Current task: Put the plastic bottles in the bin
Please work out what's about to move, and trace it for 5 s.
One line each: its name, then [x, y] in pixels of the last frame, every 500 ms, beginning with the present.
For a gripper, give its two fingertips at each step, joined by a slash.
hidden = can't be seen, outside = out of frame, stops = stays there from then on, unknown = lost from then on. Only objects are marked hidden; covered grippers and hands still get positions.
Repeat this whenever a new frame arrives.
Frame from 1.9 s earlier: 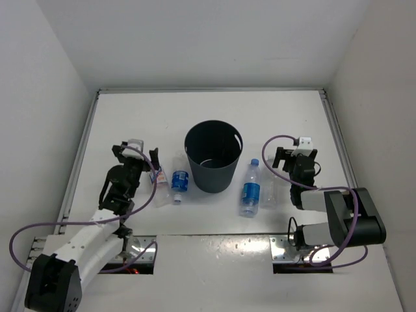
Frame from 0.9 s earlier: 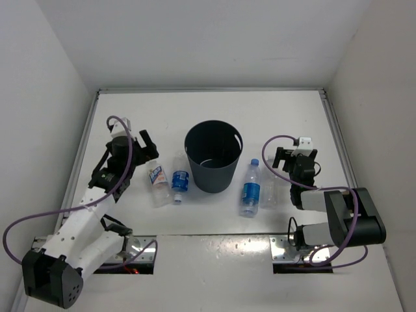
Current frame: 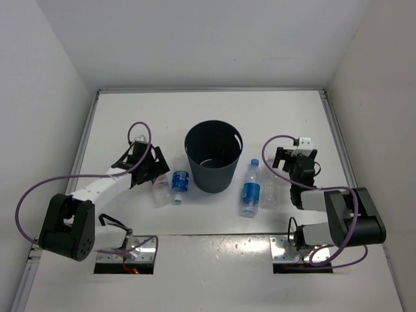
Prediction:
clear bottle with white, blue and orange label: [159, 183] [157, 172] [150, 134] [168, 103] [201, 111] [213, 132] [215, 148] [220, 158] stops
robot's left gripper: [149, 176]/[167, 168] [152, 174]/[164, 168] [137, 126]/[149, 118] [149, 87]/[162, 82] [195, 103]/[209, 104] [207, 123]/[221, 124] [205, 118]/[226, 121] [150, 78]/[175, 75] [154, 154]/[172, 147] [168, 166]/[186, 163] [172, 174]/[187, 172]

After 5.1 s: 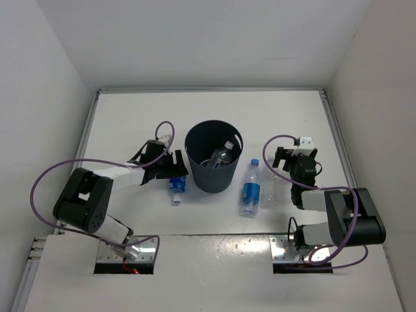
blue-label bottle with white cap: [177, 179] [165, 154] [150, 110] [184, 99] [211, 121] [211, 139] [203, 163] stops
robot's left gripper: [173, 173]/[187, 172] [162, 153]/[175, 150] [140, 107]/[155, 101] [180, 90]/[195, 92] [207, 112]/[221, 117] [203, 119]/[223, 126] [178, 109]/[202, 111] [129, 143]/[152, 137] [135, 160]/[158, 159] [145, 160]/[167, 163] [152, 163]/[174, 169]
robot's right gripper: [277, 153]/[298, 154] [277, 153]/[298, 154] [278, 153]/[299, 154] [278, 153]/[299, 154] [277, 153]/[299, 154] [277, 153]/[299, 154] [277, 153]/[299, 154] [277, 153]/[298, 154] [295, 133]/[315, 143] [279, 153]/[299, 162] [265, 174]/[284, 183]

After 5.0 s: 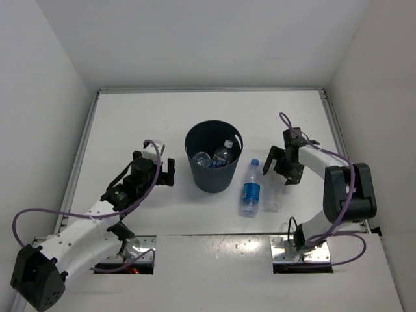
clear unlabelled bottle: [274, 186] [280, 185] [283, 150] [247, 119] [210, 107] [211, 132] [216, 143] stops
blue-label bottle with blue cap: [251, 189] [251, 189] [251, 189] [251, 189] [251, 189] [251, 189] [251, 189] [251, 189] [252, 189] [257, 188] [269, 157]
robot's left gripper: [152, 163]/[174, 169] [152, 165]/[174, 170] [134, 158]/[159, 160] [134, 161]/[158, 162] stops
robot's right gripper: [265, 174]/[284, 183] [272, 174]/[286, 182] [275, 149]/[288, 158] [276, 75]/[288, 86] [191, 97]/[206, 95] [196, 121]/[212, 119] [219, 88]/[244, 90] [275, 111]/[294, 127] [250, 167]/[269, 178] [249, 180]/[262, 186] [269, 139]/[280, 147]

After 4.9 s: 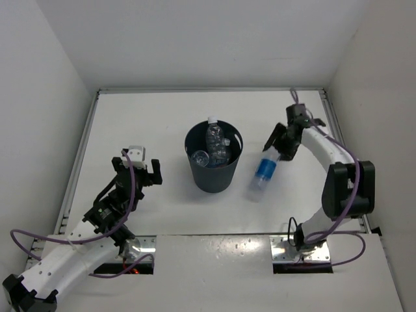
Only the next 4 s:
blue-label bottle with blue cap: [267, 166] [277, 108] [238, 124] [221, 138] [222, 142] [230, 144] [233, 146] stops
dark grey bin: [213, 156] [213, 156] [213, 156] [215, 156] [219, 160] stops
robot's right gripper: [265, 151]/[277, 158] [289, 85]/[300, 97] [228, 99]/[244, 101] [210, 128]/[225, 126] [207, 142]/[226, 138] [218, 108]/[244, 106] [248, 118]/[274, 122] [261, 138]/[287, 145] [275, 158]/[300, 167]

